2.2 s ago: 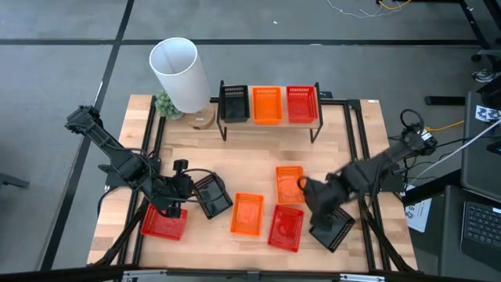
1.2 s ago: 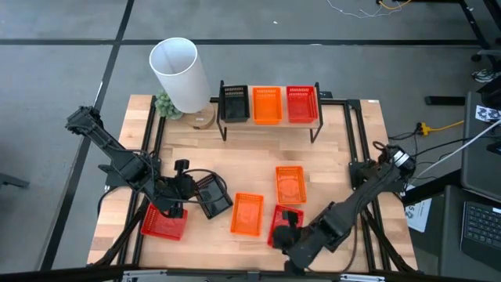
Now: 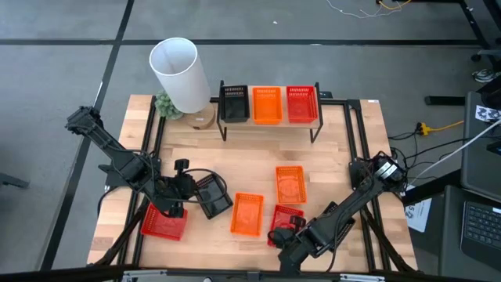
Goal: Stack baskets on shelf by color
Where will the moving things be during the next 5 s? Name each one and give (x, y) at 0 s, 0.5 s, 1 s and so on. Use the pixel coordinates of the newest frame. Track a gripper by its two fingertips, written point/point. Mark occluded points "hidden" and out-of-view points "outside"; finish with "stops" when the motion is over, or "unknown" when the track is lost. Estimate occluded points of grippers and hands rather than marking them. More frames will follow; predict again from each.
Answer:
red plastic basket: (286, 228) (286, 228) (283, 232) (282, 218) (288, 165) (294, 112) (302, 86) (304, 95) (302, 99) (302, 102) (302, 103)
robot's right gripper: (283, 251)/(285, 244) (283, 252)/(285, 245) (278, 256)/(278, 256) (285, 242)/(285, 242) (278, 180)/(278, 180) (294, 109)/(294, 109) (302, 103)/(302, 103) (309, 112)/(309, 112) (304, 115)/(304, 114) (305, 114)/(305, 111) (304, 118)/(305, 111)

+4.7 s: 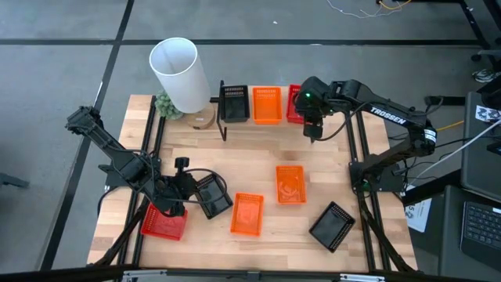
black plastic basket: (212, 196) (212, 196) (212, 196) (212, 196) (212, 196) (212, 196) (213, 194) (222, 173) (235, 119) (233, 98) (233, 98)
robot's left gripper: (202, 185)/(202, 190) (202, 185)/(202, 190) (202, 185)/(202, 190) (210, 194)/(210, 199) (222, 210)/(223, 214) (222, 212)/(222, 216) (219, 215)/(220, 218) (222, 193)/(222, 193) (231, 136)/(231, 136) (229, 115)/(229, 115) (232, 116)/(232, 116)
robot's right gripper: (304, 117)/(304, 112) (307, 124)/(309, 117) (317, 151)/(320, 145) (319, 176)/(323, 170) (311, 182)/(315, 175) (308, 180)/(312, 174) (308, 180)/(312, 174) (307, 178)/(311, 172) stops

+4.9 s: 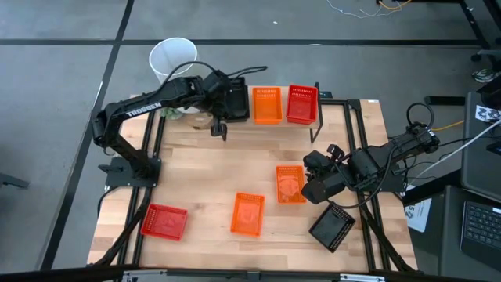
robot's left gripper: (232, 115)/(232, 115) (233, 115)/(233, 115) (233, 115)/(233, 117) (232, 112)/(233, 116) (232, 113)/(232, 117) (235, 112)/(235, 116) (234, 113)/(235, 117) (216, 142)/(216, 147) (202, 162)/(201, 166) (185, 154)/(184, 158) (186, 162)/(185, 166)
robot's right gripper: (306, 175)/(310, 169) (306, 175)/(310, 169) (306, 175)/(310, 169) (307, 176)/(311, 170) (306, 176)/(310, 170) (306, 176)/(311, 170) (306, 176)/(311, 170) (290, 194)/(292, 186) (292, 210)/(292, 203) (293, 206)/(293, 199) (289, 201)/(289, 198)

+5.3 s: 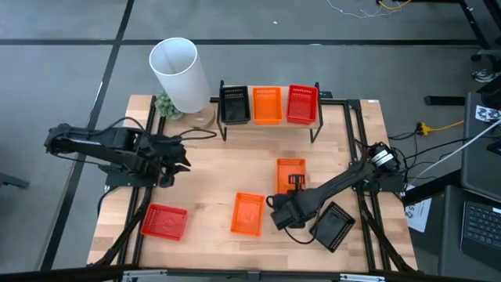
orange plastic basket: (291, 178) (279, 145) (275, 120) (270, 96) (271, 101) stops
robot's left gripper: (191, 166)/(191, 170) (199, 169)/(198, 172) (203, 178)/(202, 181) (202, 180)/(201, 184) (202, 180)/(201, 184) (202, 180)/(201, 184) (202, 180)/(201, 184) (202, 180)/(201, 184) (202, 180)/(201, 184) (202, 180)/(201, 184) (223, 203)/(222, 207)
robot's right gripper: (292, 197)/(292, 197) (278, 164)/(278, 164) (262, 118)/(262, 118) (269, 115)/(269, 115) (271, 119)/(271, 119) (270, 121)/(271, 115) (272, 141)/(272, 135) (271, 134)/(271, 129) (269, 126)/(270, 121) (268, 184)/(268, 179) (286, 227)/(286, 221)

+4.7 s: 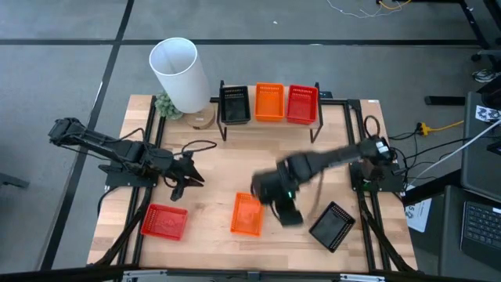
orange plastic basket: (247, 214) (247, 214) (249, 204) (253, 189) (254, 185) stops
red plastic basket: (164, 222) (164, 222) (164, 222) (164, 222) (164, 222) (164, 222) (193, 198) (208, 185) stops
black plastic basket: (332, 226) (332, 226) (332, 226) (332, 226) (332, 226) (332, 226) (332, 226) (332, 226) (332, 226) (326, 217) (303, 195)
robot's left gripper: (205, 182)/(204, 186) (236, 214)/(234, 217) (253, 203)/(252, 206) (269, 172)/(269, 176) (202, 211)/(201, 215) (175, 229)/(174, 233) (208, 184)/(208, 188) (225, 166)/(225, 170) (207, 179)/(207, 184) stops
robot's right gripper: (279, 214)/(277, 208) (301, 232)/(302, 226) (311, 244)/(312, 237) (308, 242)/(309, 236) (307, 243)/(308, 236) (304, 244)/(306, 237) (303, 246)/(304, 239) (305, 248)/(306, 241) (330, 245)/(333, 241) (328, 228)/(331, 224) (298, 197)/(300, 193)

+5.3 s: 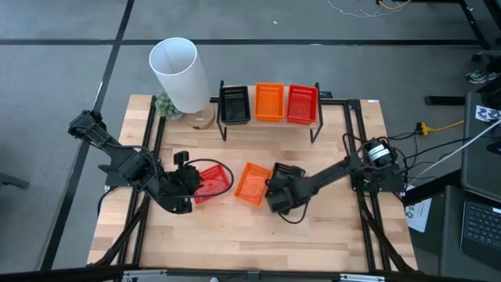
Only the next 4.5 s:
black plastic basket: (286, 183) (284, 183) (283, 183) (285, 179) (287, 174) (286, 174) (286, 174) (284, 177) (283, 172) (257, 129)
robot's left gripper: (205, 180)/(205, 185) (204, 180)/(204, 184) (200, 183)/(200, 188) (188, 184)/(187, 188) (189, 184)/(188, 189) (195, 194)/(194, 198) (194, 193)/(192, 197) (194, 192)/(193, 196) (197, 200)/(195, 204) (202, 194)/(201, 199)
robot's right gripper: (284, 189)/(286, 184) (275, 208)/(275, 203) (276, 211)/(277, 205) (281, 205)/(283, 200) (278, 201)/(280, 196) (281, 195)/(283, 190) (280, 193)/(281, 188) (277, 195)/(278, 193) (276, 199)/(276, 199) (257, 150)/(257, 150)

